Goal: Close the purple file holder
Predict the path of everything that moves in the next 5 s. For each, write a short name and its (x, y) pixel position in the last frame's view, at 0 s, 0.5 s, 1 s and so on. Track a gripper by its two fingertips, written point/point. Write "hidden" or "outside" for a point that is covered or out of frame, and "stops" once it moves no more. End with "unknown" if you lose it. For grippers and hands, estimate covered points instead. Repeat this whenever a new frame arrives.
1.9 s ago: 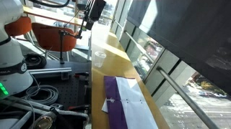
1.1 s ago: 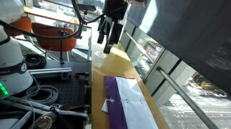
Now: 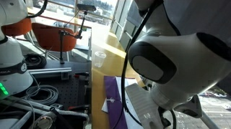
gripper: (149, 124)/(138, 103) outside/(144, 126) outside outside/(154, 122) outside/(153, 123) outside outside/(153, 124) outside/(153, 123) outside/(153, 123) outside/(153, 125) outside/(152, 126)

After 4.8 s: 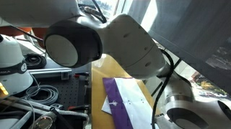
purple file holder: (129, 106) (128, 105) (128, 104) (129, 105) (132, 115) (152, 127) (136, 119) (122, 114) (126, 112) (128, 110) (130, 108)
gripper: outside/(152, 125) outside outside outside outside (198, 113)/(198, 113) (169, 96)/(169, 96) (149, 90)/(149, 90) (154, 90)/(154, 90) (156, 86)/(155, 86) (155, 84)/(150, 83)

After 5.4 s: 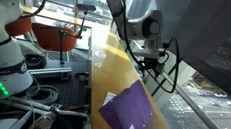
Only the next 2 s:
gripper: (156, 80)/(145, 77) (165, 81)/(149, 76) (155, 76)/(140, 68) (146, 76)/(132, 66) (146, 76)/(132, 66)

